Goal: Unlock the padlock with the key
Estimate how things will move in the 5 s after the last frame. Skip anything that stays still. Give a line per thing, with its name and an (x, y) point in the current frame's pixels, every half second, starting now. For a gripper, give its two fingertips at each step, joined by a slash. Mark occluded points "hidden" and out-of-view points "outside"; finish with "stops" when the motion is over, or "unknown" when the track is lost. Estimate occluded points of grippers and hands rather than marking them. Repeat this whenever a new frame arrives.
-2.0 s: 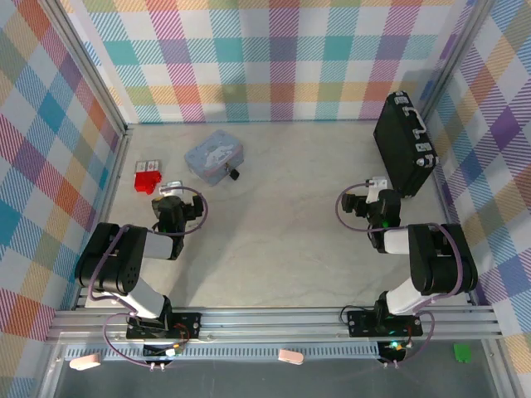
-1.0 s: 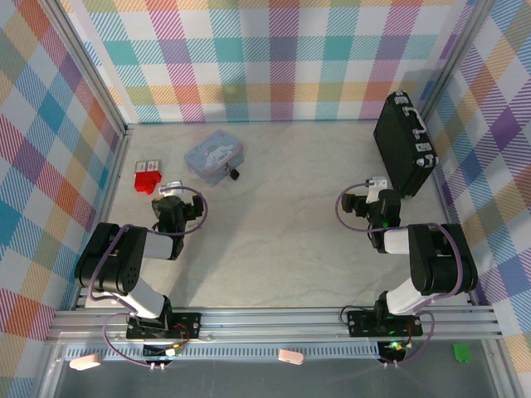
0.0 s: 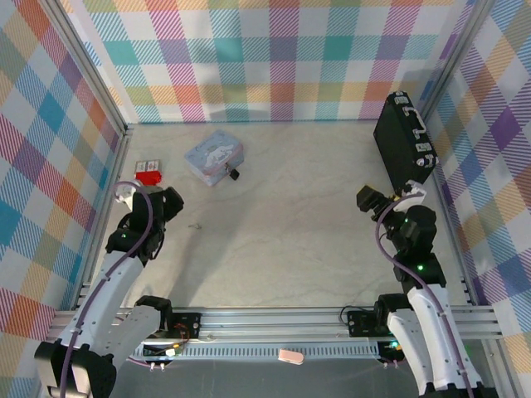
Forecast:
small metal key: (195, 226) hidden hidden hidden hidden hidden hidden hidden hidden hidden (311, 231)
robot's left gripper: (143, 215)/(169, 195) (177, 232)/(200, 220) (192, 223)/(208, 218) (195, 222)/(205, 219) (198, 223)/(202, 222) (205, 217)/(205, 216) (242, 201)/(242, 200) (278, 206)/(278, 206) (299, 219)/(299, 219) (308, 220)/(308, 220) (309, 226)/(309, 226)
robot's right gripper: (364, 186)/(388, 196) (343, 221)/(363, 231) (342, 225)/(362, 233) (342, 224)/(362, 233) (342, 224)/(361, 232) (342, 223)/(361, 233) (329, 222)/(339, 235) (311, 222)/(315, 237) (308, 226)/(309, 237) (310, 225)/(309, 232) (312, 222)/(311, 230)

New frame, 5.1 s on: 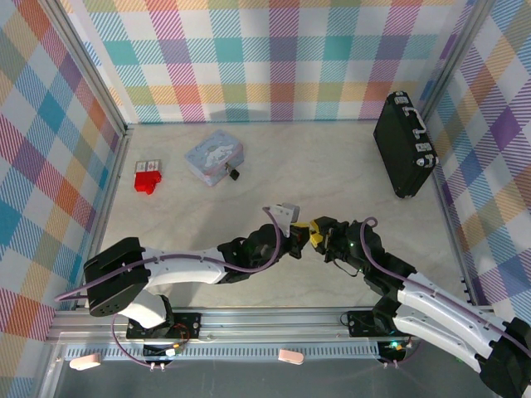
robot's left gripper: (308, 227)/(309, 227) (299, 220)/(300, 220) (302, 218)/(302, 218) stops

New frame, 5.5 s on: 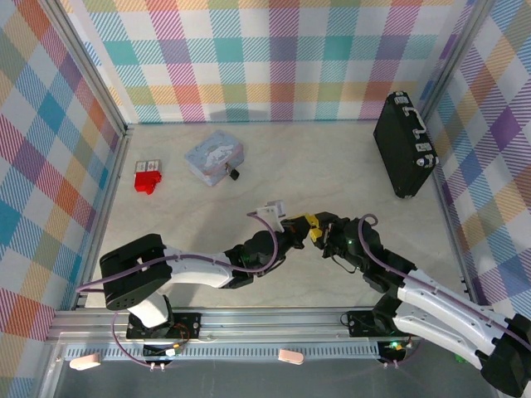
small metal key: (310, 226) (313, 227) (313, 226) (317, 205) (298, 210) (290, 216) (289, 216) (289, 216) (290, 214) (293, 212) (295, 209)
robot's left gripper: (308, 216)/(308, 216) (311, 218)/(311, 218) (311, 218)/(311, 218) (273, 202)/(286, 201) (274, 209)/(286, 212) (282, 212)/(290, 214) (287, 213)/(291, 214) (289, 212)/(290, 212) (282, 209)/(283, 209) (294, 205)/(294, 205) (294, 202)/(294, 202)
robot's right gripper: (312, 217)/(311, 225) (314, 217)/(312, 223) (314, 219)/(314, 220) (326, 203)/(326, 203) (296, 212)/(297, 212) (293, 219)/(293, 219) (291, 221)/(291, 221) (290, 220)/(290, 220) (300, 214)/(311, 205) (295, 214)/(300, 210) (296, 212)/(297, 210)

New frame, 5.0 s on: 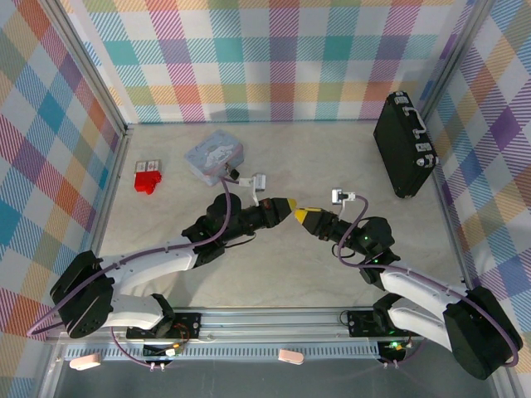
small metal key: (295, 209) (295, 207) (295, 204) (305, 214) (308, 218) (312, 221) (316, 224) (315, 224) (311, 223) (306, 221) (306, 221)
robot's left gripper: (294, 202)/(294, 202) (294, 200)/(294, 200) (276, 203)/(284, 201) (231, 194)/(250, 188) (232, 188)/(244, 179) (231, 175)/(242, 166) (229, 172)/(234, 168) (231, 175)/(232, 174) (226, 170)/(234, 165) (226, 170)/(234, 165) (226, 167)/(229, 164)
robot's right gripper: (296, 212)/(297, 210) (296, 212)/(296, 212) (297, 201)/(297, 201) (310, 222)/(310, 222) (312, 225)/(312, 225) (314, 225)/(315, 225) (321, 230)/(321, 230) (315, 230)/(315, 230) (309, 228)/(310, 228) stops

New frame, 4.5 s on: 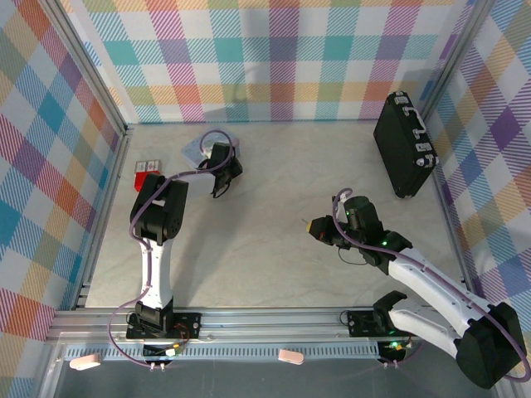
small metal key: (306, 221) (306, 221) (305, 228) (305, 229) (305, 229) (305, 230) (304, 228) (303, 228) (302, 228) (299, 229) (296, 231)
translucent blue plastic box: (211, 152) (210, 151) (212, 154) (235, 167) (259, 180) (282, 193) stops
robot's left gripper: (226, 170)/(234, 165) (226, 167)/(229, 165) (229, 172)/(231, 170) (265, 199)/(267, 198) (275, 220)/(279, 220) (262, 222)/(272, 223) (261, 212)/(274, 213) (267, 215)/(281, 217) (268, 213)/(279, 213) (269, 216)/(277, 216) (275, 217)/(282, 217)
robot's right gripper: (308, 227)/(309, 228) (308, 228)/(308, 228) (308, 233)/(308, 233) (306, 234)/(306, 234) (307, 233)/(307, 234) (306, 233)/(306, 233) (306, 233)/(306, 233) (304, 231)/(304, 231) (304, 232)/(304, 232) (301, 235)/(301, 235) (298, 234)/(298, 234)

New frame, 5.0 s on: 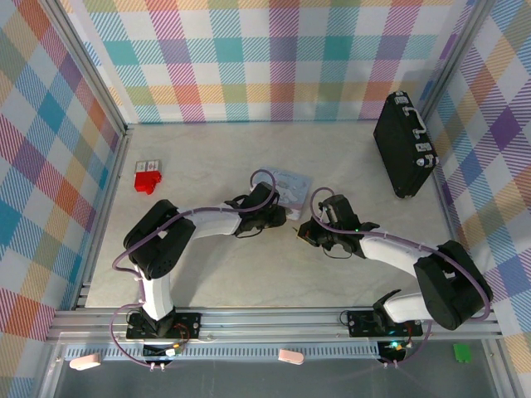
robot's left gripper: (275, 217)/(282, 217) (279, 215)/(286, 213) (280, 218)/(287, 216) (280, 221)/(287, 218) (282, 219)/(289, 216) (284, 217)/(291, 213) stops

